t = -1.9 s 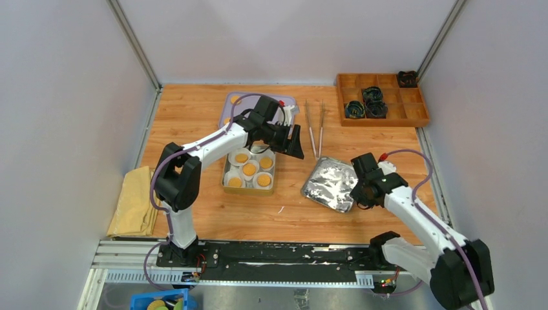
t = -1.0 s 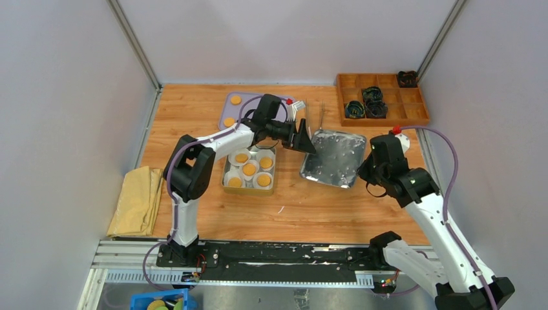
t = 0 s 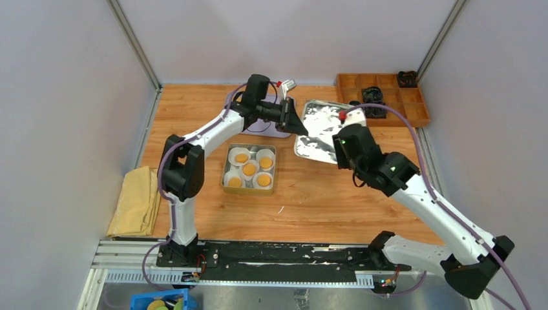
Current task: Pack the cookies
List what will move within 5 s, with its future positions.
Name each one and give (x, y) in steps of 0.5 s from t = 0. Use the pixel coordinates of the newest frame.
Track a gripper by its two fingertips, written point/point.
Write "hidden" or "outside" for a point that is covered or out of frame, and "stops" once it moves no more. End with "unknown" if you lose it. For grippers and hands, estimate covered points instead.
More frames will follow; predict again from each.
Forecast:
yellow bear-print tin lid: (325, 132) (325, 132) (325, 133) (320, 127) (315, 123) (310, 124) (314, 126) (313, 125) (308, 133) (304, 133) (308, 127)
robot's left gripper: (308, 134)/(309, 133) (307, 132)/(308, 132) (301, 134)/(302, 133) (297, 128)/(298, 128) (293, 133)/(294, 133) (286, 132)/(287, 132) (291, 132)/(292, 131) (292, 127)/(293, 127) (285, 138)/(286, 138) (284, 135)/(288, 133) (273, 98)/(282, 94)
robot's right gripper: (340, 154)/(355, 150) (310, 154)/(323, 143) (310, 156)/(321, 144) (299, 170)/(310, 158) (302, 170)/(311, 159) (308, 163)/(315, 155) (300, 159)/(309, 149) (298, 162)/(307, 151) (302, 158)/(311, 149) (308, 155)/(308, 154) (314, 154)/(315, 154)

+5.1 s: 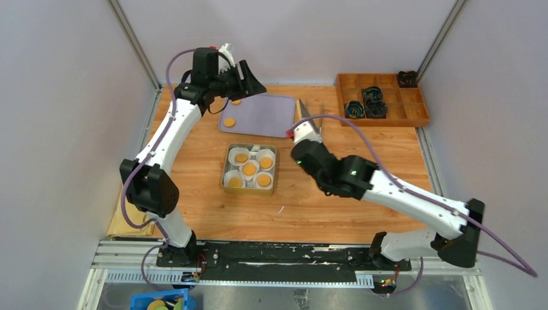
yellow bear-print tin lid: (309, 125) (289, 132) (260, 147) (252, 156) (248, 162) (249, 160) (251, 158) (251, 156) (244, 151) (242, 160) (247, 163)
robot's left gripper: (255, 94)/(266, 90) (224, 116)/(224, 116) (213, 125)/(213, 125) (210, 130)/(211, 130) (209, 132)/(210, 132) (212, 133)/(212, 133) (223, 148)/(223, 148) (223, 144)/(223, 144) stops
robot's right gripper: (315, 155)/(316, 154) (290, 150)/(290, 150) (273, 150)/(273, 151) (260, 159)/(260, 160) (259, 167)/(259, 167) (263, 174)/(263, 174) (264, 170)/(265, 171) (261, 163)/(262, 163) (254, 147)/(255, 147) (250, 161)/(251, 161) (257, 170)/(258, 171)

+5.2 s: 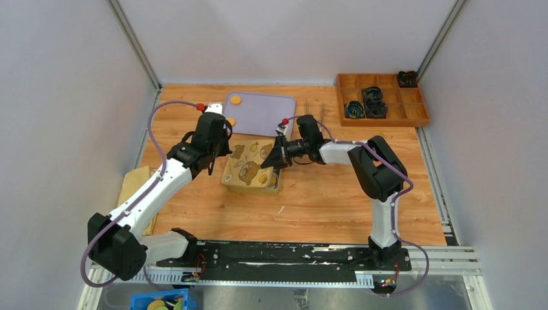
yellow bear-print tin lid: (250, 163) (251, 164) (250, 164) (249, 164) (254, 165) (258, 165) stops
robot's left gripper: (225, 144)/(225, 144) (226, 144)/(226, 144) (225, 148)/(225, 148) (206, 152)/(206, 152) (219, 164)/(219, 164) (229, 162)/(229, 162) (228, 157)/(228, 157) (237, 150)/(237, 150) (254, 157)/(254, 157) stops
robot's right gripper: (262, 167)/(262, 168) (266, 167)/(271, 172) (277, 163)/(283, 167) (290, 167)/(290, 167) (289, 167)/(289, 167) (284, 164)/(284, 164) (300, 159)/(300, 159) (301, 143)/(301, 143) (290, 142)/(290, 142) (281, 151)/(281, 151) (277, 163)/(277, 163)

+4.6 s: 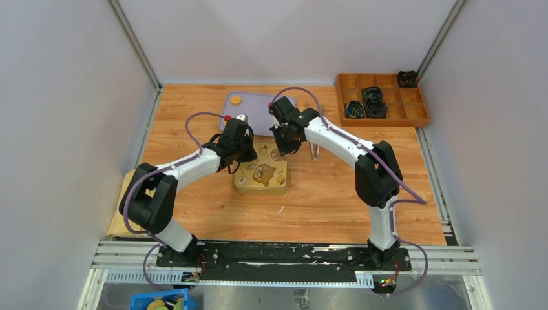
robot's left gripper: (256, 156)/(256, 156) (255, 157)/(255, 157) (254, 158)/(255, 158) (253, 159)/(254, 159) (243, 150)/(243, 150) (222, 137)/(235, 137) (219, 140)/(234, 139) (221, 121)/(234, 119) (225, 126)/(236, 124) (234, 143)/(235, 143) (243, 144)/(243, 144)
robot's right gripper: (281, 155)/(281, 155) (277, 164)/(277, 164) (279, 171)/(279, 171) (285, 183)/(285, 183) (294, 165)/(294, 165) (308, 154)/(309, 154) (323, 153)/(327, 151) (325, 138)/(332, 137) (316, 140)/(321, 139) (298, 135)/(298, 135) (281, 138)/(281, 138)

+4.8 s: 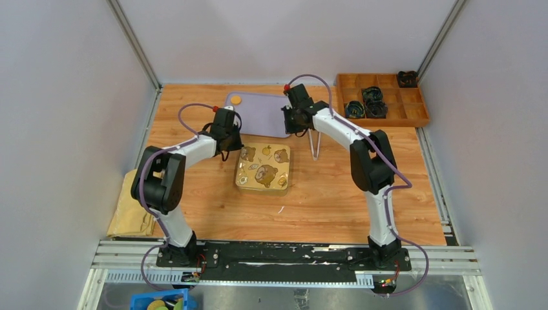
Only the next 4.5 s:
yellow bear-print tin lid: (263, 166) (265, 178) (265, 182) stops
square tin of cookies: (263, 169) (265, 180) (265, 185) stops
robot's left gripper: (240, 145)/(241, 145) (246, 152)/(246, 152) (241, 158)/(241, 158) (237, 173)/(237, 173) (242, 184)/(242, 184) (242, 182)/(242, 182) (242, 183)/(242, 183) (238, 183)/(239, 183) (223, 154)/(228, 154) (228, 137)/(241, 137)
robot's right gripper: (286, 133)/(286, 133) (281, 161)/(281, 161) (292, 147)/(292, 147) (305, 155)/(305, 155) (310, 182)/(310, 182) (305, 186)/(305, 186) (300, 175)/(300, 175) (297, 170)/(297, 170) (317, 154)/(322, 153) (334, 150)/(340, 149)

